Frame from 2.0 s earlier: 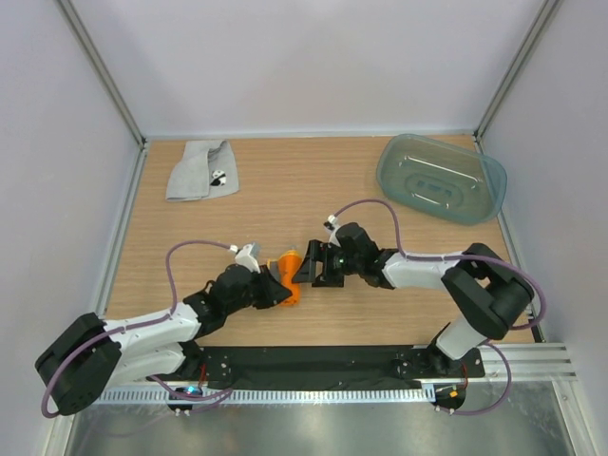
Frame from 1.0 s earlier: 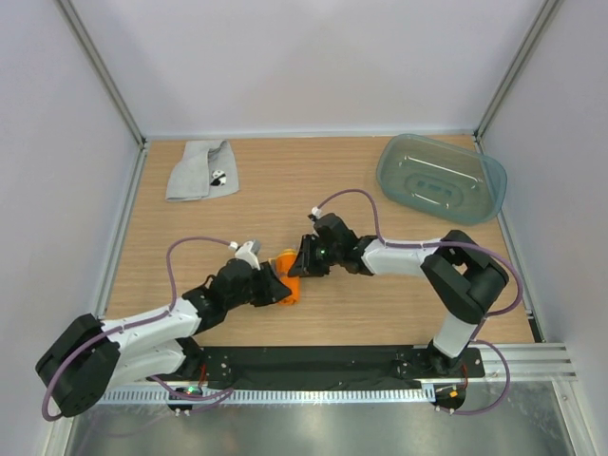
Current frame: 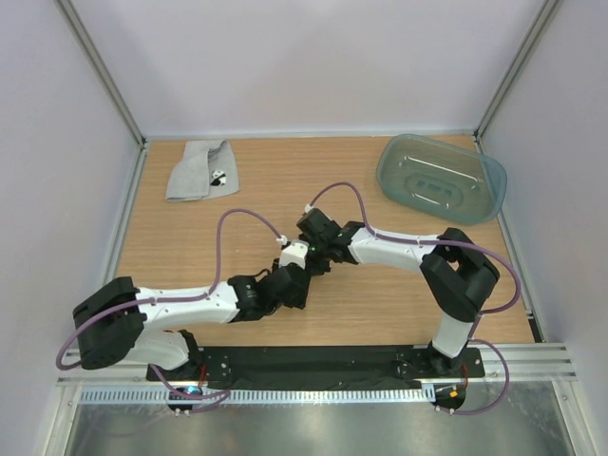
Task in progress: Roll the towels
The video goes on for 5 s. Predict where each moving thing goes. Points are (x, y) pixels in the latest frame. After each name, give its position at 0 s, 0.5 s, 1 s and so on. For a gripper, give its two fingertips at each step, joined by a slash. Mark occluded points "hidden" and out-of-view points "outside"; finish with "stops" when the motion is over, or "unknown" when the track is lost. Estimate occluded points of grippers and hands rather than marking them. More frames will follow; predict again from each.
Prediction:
orange towel: hidden hidden (300, 281) (303, 280) (304, 274) (300, 269) (294, 266) (301, 245) (362, 190) (411, 158) (407, 165)
robot's left gripper: (292, 286)/(307, 291) (290, 287)/(303, 291) (291, 291)/(294, 291) (306, 292)/(309, 293) (300, 285)/(303, 285) (296, 280)/(299, 279) (294, 280)/(297, 278) (276, 283)/(288, 279) (252, 266)/(267, 263) (232, 260)/(249, 259) (232, 261)/(249, 260)
robot's right gripper: (296, 276)/(300, 276) (288, 274)/(303, 275) (298, 253)/(321, 257) (326, 255)/(348, 261) (317, 270)/(337, 275) (304, 271)/(322, 274) (293, 270)/(300, 271) (295, 259)/(300, 260) (356, 166)/(360, 169) (410, 159)/(412, 163) (402, 165)/(404, 169)

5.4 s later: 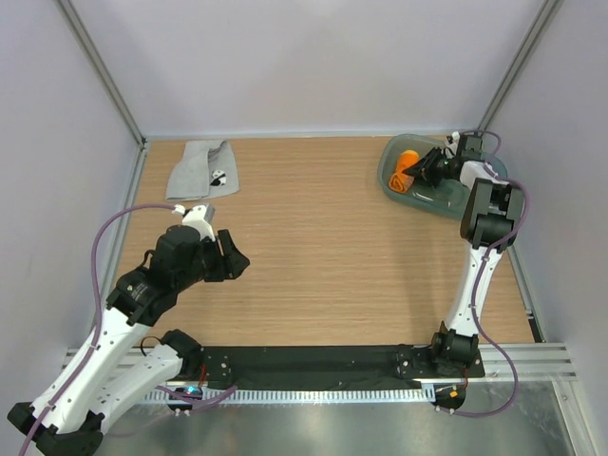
orange towel: (404, 171) (408, 173) (414, 175) stops
grey panda towel: (203, 172) (203, 172) (203, 172) (203, 172) (203, 172) (203, 172) (205, 172) (205, 172) (236, 193) (278, 221) (289, 228)
translucent teal bin: (443, 178) (450, 179) (458, 180) stops
robot's left gripper: (232, 261)/(249, 260) (232, 261)/(249, 260) (231, 261)/(248, 260) (231, 260)/(247, 259) (231, 257)/(250, 254) (232, 197)/(251, 193) (224, 193)/(239, 188) (233, 187)/(242, 183) (244, 193)/(244, 193) (324, 243)/(355, 242) (296, 209)/(328, 211)
robot's right gripper: (403, 175)/(406, 178) (400, 169)/(410, 182) (405, 173)/(420, 189) (414, 168)/(435, 186) (418, 139)/(447, 156) (366, 212)/(395, 222) (365, 222)/(394, 230) (363, 227)/(392, 235) (363, 230)/(391, 238) (374, 235)/(406, 244) (363, 247)/(391, 258)

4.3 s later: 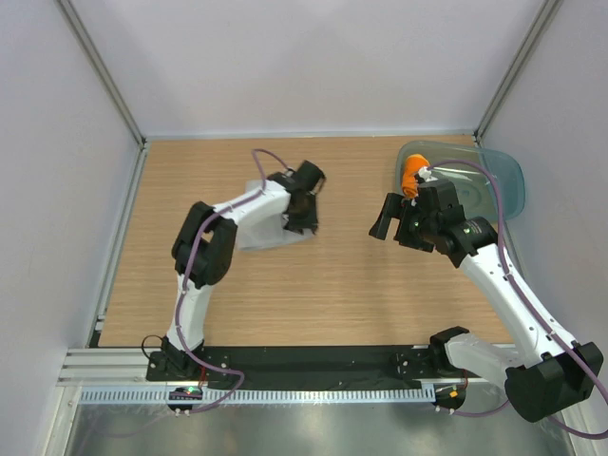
grey panda towel: (273, 218) (284, 225) (295, 232) (306, 239) (305, 239) (304, 235) (305, 233) (305, 232) (304, 234) (307, 235) (317, 228)
robot's left gripper: (303, 232)/(313, 232) (299, 209)/(332, 207) (295, 218)/(317, 222) (298, 222)/(298, 222) (285, 229)/(308, 234) (308, 250)/(327, 255) (316, 252)/(318, 252) (315, 245)/(319, 246) (308, 249)/(313, 250) (300, 246)/(300, 246) (251, 206)/(252, 206)
robot's right gripper: (371, 232)/(402, 241) (371, 248)/(401, 258) (348, 245)/(374, 253) (342, 237)/(358, 241) (341, 239)/(348, 241) (343, 240)/(344, 240) (343, 239)/(344, 239) (342, 239)/(342, 240) (342, 239)/(343, 240) (343, 240)/(344, 240) (372, 223)/(373, 223)

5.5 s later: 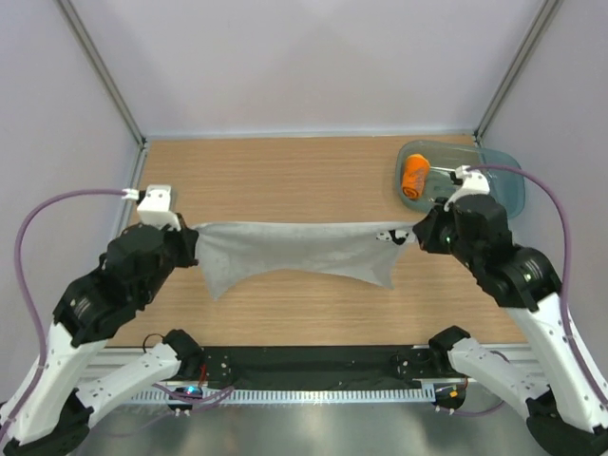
grey panda towel: (304, 253) (306, 276) (307, 278) (305, 267) stops
robot's left gripper: (198, 231)/(198, 231) (193, 255)/(193, 255) (230, 248)/(230, 248) (228, 231)/(228, 231) (203, 228)/(234, 222) (192, 260)/(221, 243) (209, 273)/(236, 255) (207, 311)/(235, 292) (216, 311)/(232, 299) (220, 304)/(223, 302) (219, 297)/(219, 297)
robot's right gripper: (416, 226)/(417, 227) (426, 248)/(427, 248) (390, 249)/(391, 249) (375, 225)/(376, 225) (373, 202)/(404, 206) (395, 215)/(429, 223) (392, 213)/(424, 222) (387, 216)/(419, 226) (386, 219)/(417, 229) (391, 231)/(420, 243) (395, 272)/(408, 278)

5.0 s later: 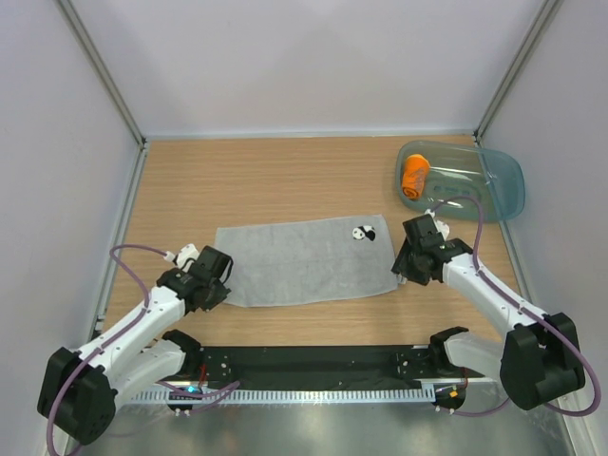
grey panda towel: (305, 263) (305, 263) (307, 260) (304, 251) (302, 245) (303, 242) stops
robot's left gripper: (219, 297)/(219, 297) (219, 295)/(219, 295) (216, 292)/(216, 292) (212, 270)/(212, 270) (205, 245)/(205, 245) (213, 230)/(213, 230) (215, 227)/(215, 227) (198, 228)/(223, 215) (228, 259)/(242, 252) (240, 259)/(248, 255) (239, 261)/(244, 259)
robot's right gripper: (395, 272)/(409, 278) (390, 283)/(398, 287) (396, 283)/(396, 283) (396, 271)/(396, 272) (386, 232)/(386, 232) (387, 225)/(388, 225) (384, 220)/(384, 220) (374, 202)/(398, 212) (320, 235)/(320, 235) (285, 258)/(285, 258) (269, 254)/(269, 254)

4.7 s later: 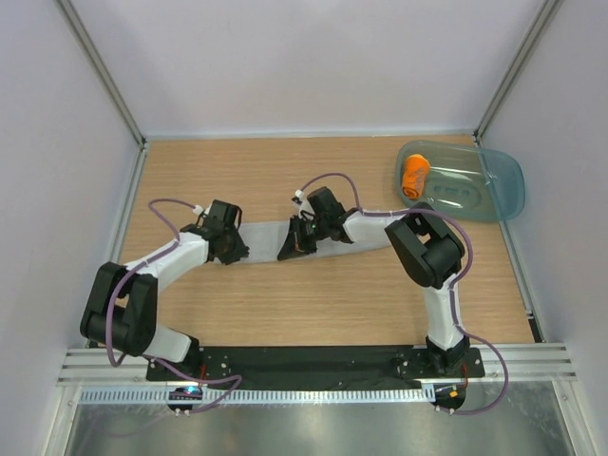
grey panda towel: (303, 238) (303, 238) (305, 238) (312, 236) (319, 234) (319, 234) (319, 234) (318, 234) (313, 234) (301, 235) (293, 234)
robot's left gripper: (240, 257)/(246, 254) (237, 264)/(242, 261) (231, 261)/(234, 259) (230, 257)/(232, 256) (228, 253)/(229, 253) (218, 260)/(230, 249) (223, 256)/(235, 247) (230, 251)/(239, 244) (230, 244)/(230, 244) (216, 248)/(216, 248) (206, 248)/(206, 248)
robot's right gripper: (279, 259)/(279, 259) (268, 259)/(268, 259) (269, 264)/(269, 264) (287, 259)/(287, 259) (308, 257)/(308, 257) (306, 251)/(306, 251) (307, 251)/(307, 251) (307, 251)/(307, 251) (307, 255)/(307, 255) (305, 253)/(305, 253) (309, 258)/(309, 258)

